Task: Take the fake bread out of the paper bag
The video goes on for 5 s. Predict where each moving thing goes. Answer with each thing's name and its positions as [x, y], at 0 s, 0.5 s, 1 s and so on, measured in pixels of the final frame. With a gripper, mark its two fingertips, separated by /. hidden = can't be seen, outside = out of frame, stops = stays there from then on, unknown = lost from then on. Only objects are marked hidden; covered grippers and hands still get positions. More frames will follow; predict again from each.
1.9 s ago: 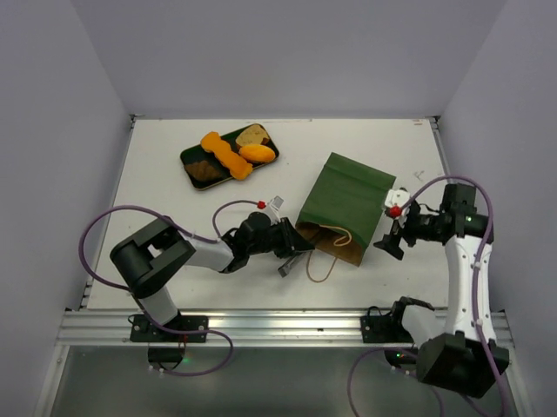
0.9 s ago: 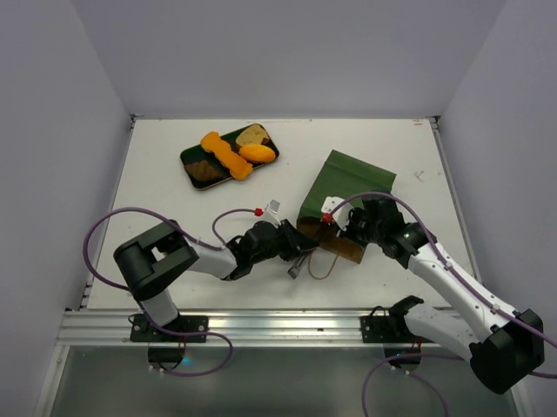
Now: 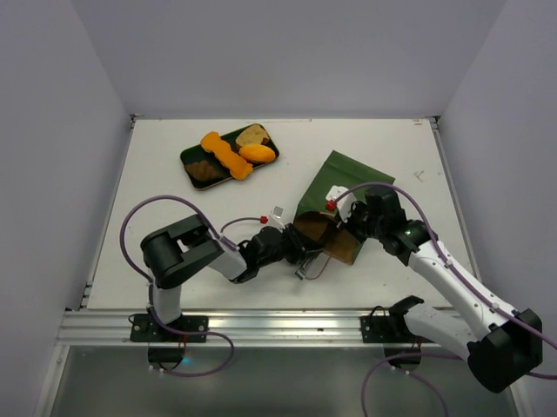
green paper bag: [344, 207] [344, 207] [344, 207] [344, 207] [344, 207] [346, 206] [349, 206] [351, 204] [354, 201] [363, 197] [367, 196]
metal tongs: [319, 244] [321, 242] [323, 242] [326, 241] [333, 239] [335, 238] [336, 235] [329, 238] [320, 245] [309, 255] [283, 253]
large knotted bread roll: hidden hidden hidden hidden hidden hidden hidden hidden hidden [346, 216] [320, 211]
robot's left gripper: [322, 248]/[324, 246] [325, 247]/[329, 241] [326, 248]/[330, 241] [329, 247]/[333, 240] [335, 244]/[339, 236] [335, 242]/[339, 234] [337, 238]/[339, 234] [334, 238]/[336, 235] [322, 248]/[324, 246] [310, 258]/[313, 257] [286, 267]/[289, 266]
robot's right gripper: [342, 224]/[343, 224] [342, 225]/[342, 224] [342, 224]/[342, 223] [341, 224]/[341, 223] [341, 224]/[342, 223] [341, 224]/[342, 223] [342, 223]/[342, 222] [348, 219]/[349, 218] [355, 211]/[356, 211] [363, 204]/[364, 203] [365, 203]/[366, 203]

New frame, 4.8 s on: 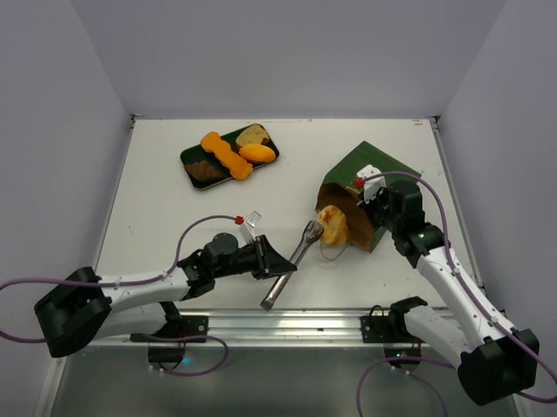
metal tongs: [292, 265] [262, 227] [236, 188] [221, 176] [219, 181] [216, 183] [215, 184] [214, 185] [213, 189] [212, 192] [214, 200]
large knotted bread roll: [332, 225] [294, 177] [258, 143] [235, 135] [233, 144] [232, 148] [231, 150] [230, 153] stops
robot's left gripper: [293, 268]/[296, 267] [264, 235]/[266, 234] [237, 187]/[240, 184] [222, 175]/[223, 172] [222, 185]/[223, 181] [219, 186]/[220, 183] [217, 191]/[219, 184] [216, 194]/[219, 184] [213, 198]/[217, 188] [212, 201]/[216, 192] [213, 207]/[217, 199]

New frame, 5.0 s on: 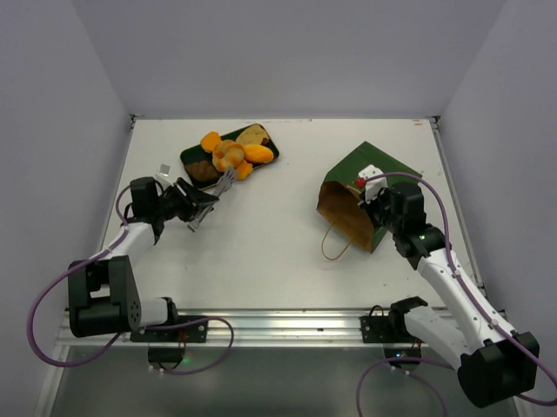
green paper bag: [367, 196] [365, 198] [360, 196] [353, 203] [347, 208] stops
metal tongs: [213, 199] [231, 218] [247, 250] [261, 260] [273, 269] [286, 269] [303, 255] [312, 248] [316, 243] [317, 240] [320, 235]
robot's left gripper: [213, 207]/[217, 199] [232, 223]/[235, 219] [248, 255]/[250, 253] [270, 272]/[273, 271] [274, 274]/[276, 272] [285, 276]/[288, 275] [307, 255]/[310, 253] [313, 251]/[315, 247] [315, 246]/[318, 240] [315, 244]/[317, 237] [317, 241]/[319, 232]
robot's right gripper: [365, 203]/[366, 202] [364, 207]/[365, 206] [360, 202]/[360, 201] [349, 238]/[355, 224] [349, 226]/[361, 200] [345, 225]/[358, 202] [348, 235]/[359, 208] [345, 244]/[351, 222] [344, 224]/[344, 223] stops

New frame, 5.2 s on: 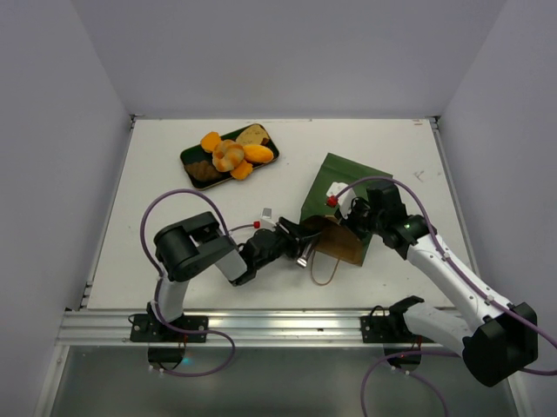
green paper bag: [346, 208] [346, 208] [346, 208] [346, 208] [348, 208] [352, 208] [351, 207] [363, 199] [375, 196] stops
metal tongs: [320, 233] [322, 233] [323, 233] [322, 233] [326, 230] [327, 226] [320, 236] [302, 261] [278, 258] [245, 204] [210, 183]
small round bun: hidden hidden hidden hidden hidden hidden hidden [342, 234] [324, 221] [272, 162] [225, 140]
robot's left gripper: [319, 239]/[321, 230] [322, 239]/[324, 230] [322, 239]/[325, 230] [321, 239]/[325, 230] [324, 236]/[327, 227] [327, 230]/[328, 227] [319, 240]/[320, 238] [306, 264]/[307, 263] [282, 264]/[283, 264] [249, 207]/[251, 205] [214, 185]/[215, 183]
robot's right gripper: [340, 223]/[341, 222] [340, 223]/[340, 223] [340, 223]/[340, 222] [340, 223]/[340, 222] [340, 223]/[340, 222] [340, 223]/[340, 222] [346, 218]/[346, 217] [359, 205]/[359, 204] [370, 200]/[370, 200] stops

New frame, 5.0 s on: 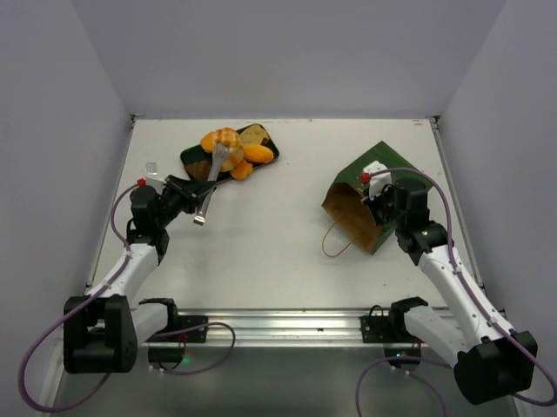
metal tongs: [211, 183] [183, 183] [178, 185] [180, 182] [180, 180] [180, 179] [181, 179] [179, 175] [212, 186] [243, 197] [255, 225]
small round bun: [226, 140] [188, 144] [185, 153] [190, 152] stops
robot's left gripper: [214, 185]/[215, 183] [184, 185]/[184, 182] [182, 185]/[182, 183] [184, 183]/[184, 180] [184, 182]/[184, 177] [185, 183]/[184, 177] [185, 185]/[185, 176] [183, 182]/[183, 172] [184, 185]/[184, 176] [240, 200]/[246, 198] [254, 232]/[263, 233]

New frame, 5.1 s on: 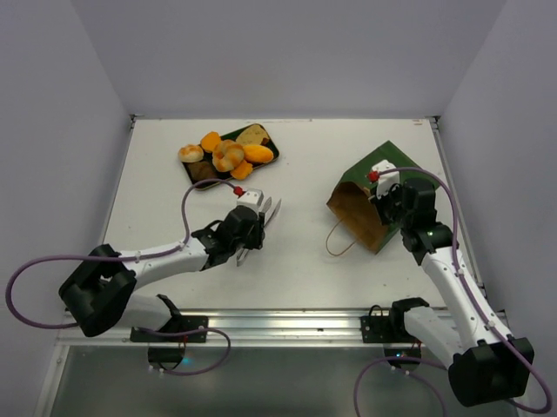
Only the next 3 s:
green paper bag: [380, 197] [367, 192] [363, 157] [376, 151] [377, 157] stops
robot's left gripper: [252, 232]/[263, 234] [243, 238]/[260, 242] [234, 227]/[262, 233] [224, 221]/[253, 226] [223, 221]/[251, 227] [214, 214]/[243, 219] [205, 216]/[235, 220]
robot's right gripper: [374, 201]/[375, 200] [376, 189]/[377, 188] [387, 148]/[388, 148] [393, 149]/[401, 151] [390, 141]/[421, 143] [412, 147]/[451, 148] [413, 181]/[452, 183]

